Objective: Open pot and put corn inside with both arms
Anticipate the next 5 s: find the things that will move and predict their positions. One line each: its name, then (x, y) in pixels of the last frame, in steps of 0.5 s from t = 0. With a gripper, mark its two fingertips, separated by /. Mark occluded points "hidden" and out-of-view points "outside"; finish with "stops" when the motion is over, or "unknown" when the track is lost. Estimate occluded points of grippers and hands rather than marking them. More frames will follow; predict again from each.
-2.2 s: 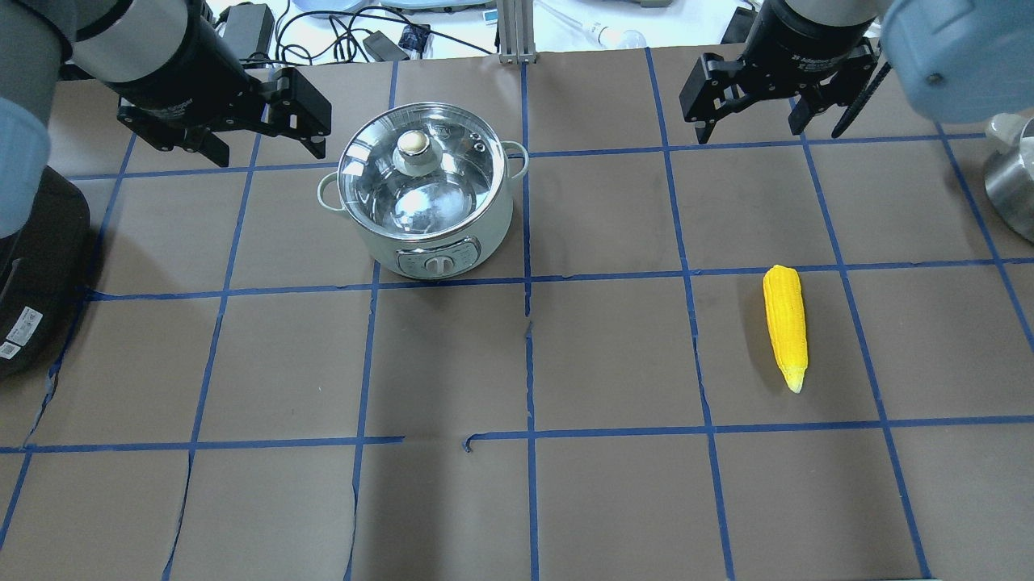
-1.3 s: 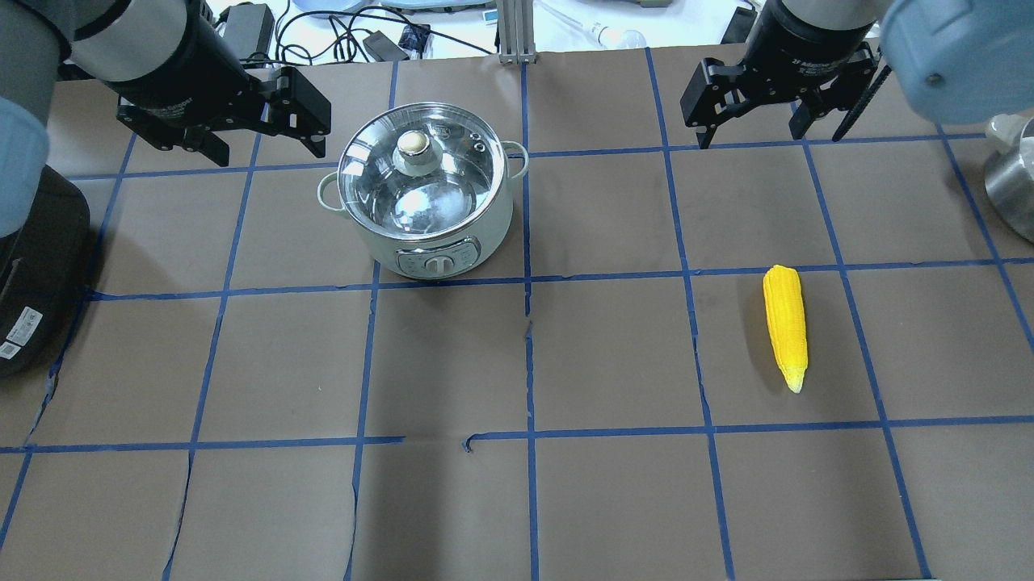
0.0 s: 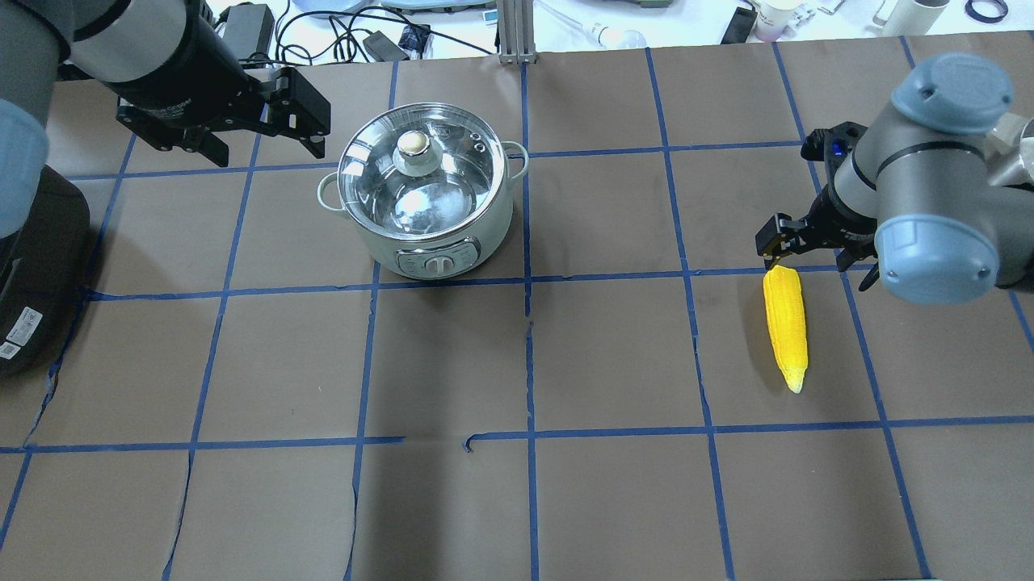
glass pot lid: (420, 169) (420, 169) (420, 169) (420, 169) (420, 169) (415, 151) (410, 129) (308, 142) (215, 166) (225, 216) (235, 266)
yellow corn cob: (785, 326) (785, 326) (785, 326) (785, 325) (787, 322) (787, 299) (787, 272) (684, 203) (572, 144) (496, 156) (419, 167)
robot's left gripper: (231, 158)/(318, 149) (232, 158)/(319, 149) (263, 159)/(342, 150) (340, 159)/(406, 150) (384, 151)/(445, 144) (392, 154)/(445, 150) (393, 121)/(426, 120) (276, 93)/(309, 96) (185, 147)/(212, 156) (203, 221)/(228, 231) (206, 248)/(238, 258)
robot's right gripper: (769, 261)/(836, 263) (761, 302)/(822, 305) (755, 310)/(814, 313) (756, 310)/(805, 312) (763, 308)/(796, 310) (774, 291)/(795, 293) (767, 254)/(789, 254) (696, 164)/(721, 162) (542, 108)/(566, 107) (439, 112)/(462, 114) (411, 141)/(432, 143)

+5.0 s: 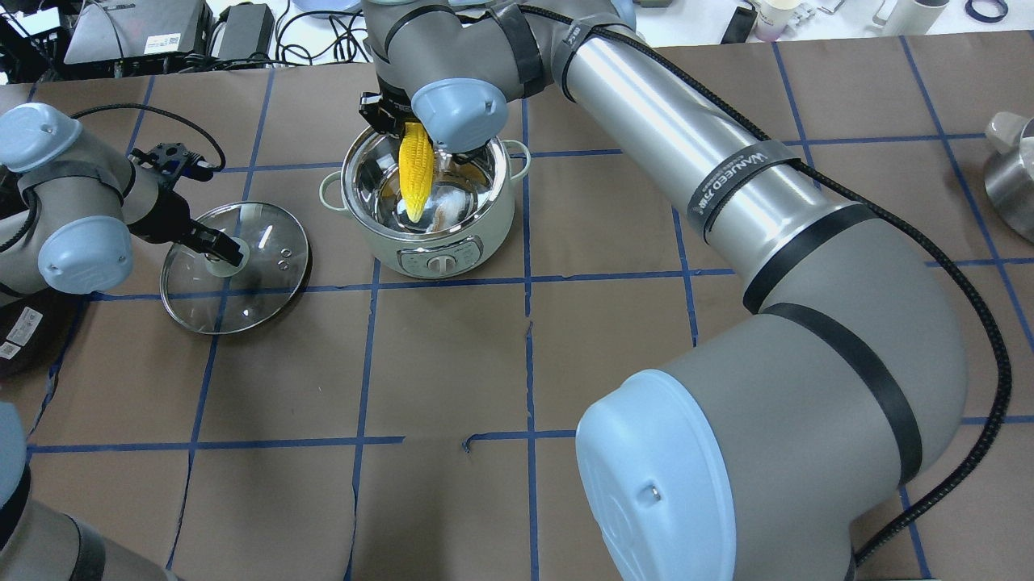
yellow corn cob: (415, 168) (415, 175) (420, 186) (431, 185) (441, 184) stops
robot's left gripper: (205, 247)/(238, 258) (172, 197)/(220, 215) (141, 127)/(198, 145) (129, 142)/(206, 148) (167, 168)/(253, 162) (231, 157)/(317, 150) (241, 173)/(326, 167) (240, 172)/(325, 166) (239, 171)/(324, 164) (238, 167)/(323, 160) (232, 160)/(317, 153)
robot's right gripper: (410, 142)/(432, 144) (409, 147)/(430, 149) (408, 157)/(437, 160) (391, 147)/(449, 152) (425, 124)/(488, 123) (598, 109)/(669, 103) (707, 136)/(792, 128) (713, 163)/(801, 155) (706, 145)/(793, 137) (701, 129)/(788, 120) (700, 124)/(786, 115)

